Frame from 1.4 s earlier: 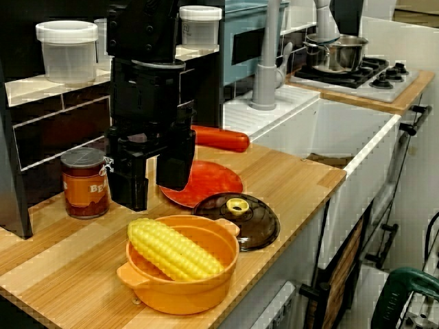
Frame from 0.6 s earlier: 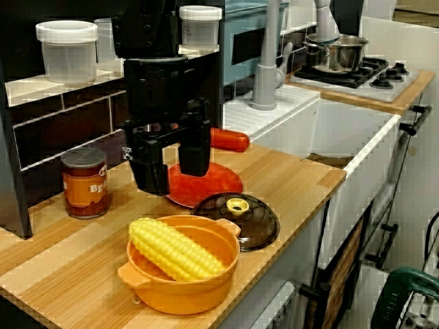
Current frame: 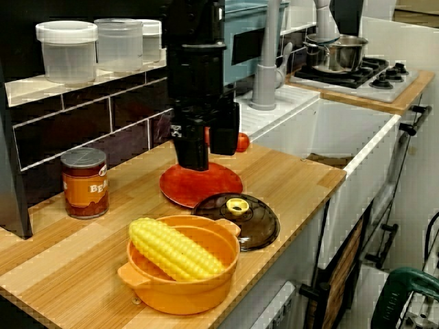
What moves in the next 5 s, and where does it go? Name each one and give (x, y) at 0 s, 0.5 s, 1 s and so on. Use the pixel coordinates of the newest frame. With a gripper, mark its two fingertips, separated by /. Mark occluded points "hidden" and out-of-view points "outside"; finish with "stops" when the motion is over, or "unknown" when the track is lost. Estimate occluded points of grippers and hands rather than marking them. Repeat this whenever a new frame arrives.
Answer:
black robot gripper: (195, 168)/(223, 152) (218, 153)/(240, 138) (240, 137)/(257, 125) (255, 125)/(267, 114) (240, 126)/(251, 116) (225, 128)/(236, 118) (221, 133)/(231, 124) (219, 139)/(229, 130) (217, 144)/(227, 133) (216, 149)/(226, 137) (218, 143)/(228, 132)

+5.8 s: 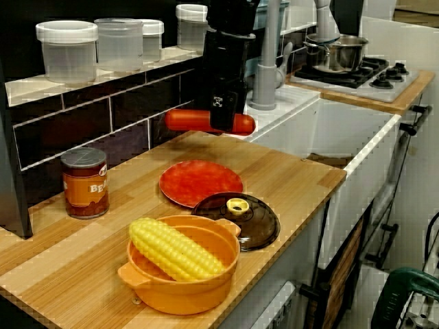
red toy sausage: (210, 122) (210, 119) (205, 120) (192, 126) (175, 135) (159, 147) (155, 170) (158, 187) (163, 200) (171, 205) (179, 211)
black robot gripper: (221, 130)/(232, 119) (221, 129)/(234, 117) (216, 131)/(232, 119) (203, 139)/(222, 126) (187, 151)/(210, 137) (172, 168)/(199, 152) (170, 194)/(197, 176) (174, 213)/(200, 192) (178, 226)/(202, 204) (180, 231)/(204, 208) (182, 236)/(205, 212)

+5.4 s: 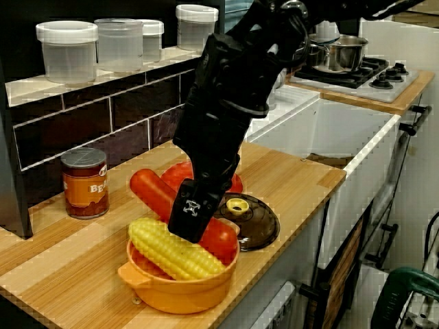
black robot gripper: (184, 240)/(206, 215) (184, 218)/(210, 195) (183, 197)/(213, 174) (191, 191)/(222, 169) (205, 195)/(235, 174) (216, 199)/(245, 180) (220, 206)/(248, 186) (224, 212)/(250, 193) (221, 213)/(247, 195) (221, 217)/(245, 200) (222, 219)/(242, 204)

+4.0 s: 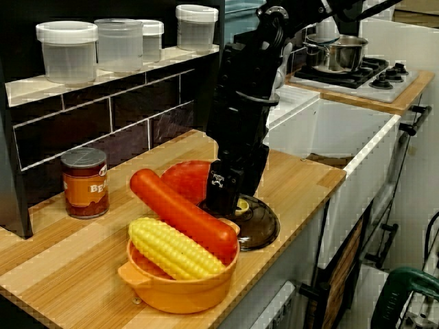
tinted pot lid with yellow knob: (236, 221) (236, 221) (237, 223) (238, 223) (238, 215) (246, 193) (259, 161) (273, 160) (282, 160) (282, 164) (282, 167)
black robot gripper: (221, 213)/(247, 195) (221, 217)/(245, 200) (222, 219)/(242, 204) (224, 218)/(239, 205) (224, 209)/(238, 198) (233, 185)/(247, 175) (247, 151)/(261, 143) (262, 150)/(276, 143) (271, 151)/(286, 144) (270, 155)/(287, 147) (268, 160)/(288, 150)

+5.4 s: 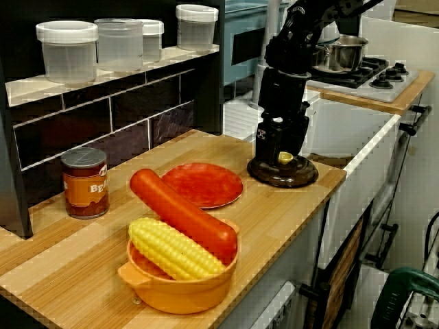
black robot gripper: (267, 163)/(289, 153) (254, 171)/(277, 158) (241, 178)/(265, 164) (238, 185)/(263, 169) (242, 191)/(267, 175) (246, 196)/(269, 182) (249, 198)/(265, 189) (252, 201)/(261, 196) (255, 197)/(263, 193) (258, 191)/(265, 187) (264, 185)/(271, 182)

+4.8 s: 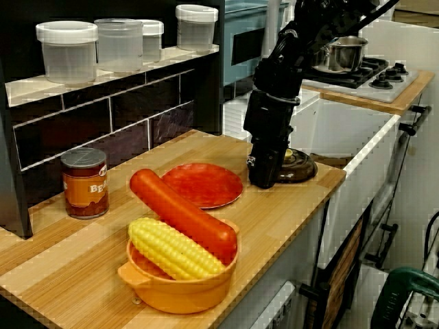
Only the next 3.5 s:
tinted pot lid with yellow knob: (283, 165) (292, 160) (300, 156) hidden hidden hidden hidden hidden
black robot gripper: (260, 187)/(267, 184) (270, 181)/(277, 179) (280, 175)/(287, 173) (289, 166)/(296, 164) (289, 160)/(296, 159) (275, 160)/(283, 159) (262, 160)/(269, 159) (251, 160)/(259, 158)

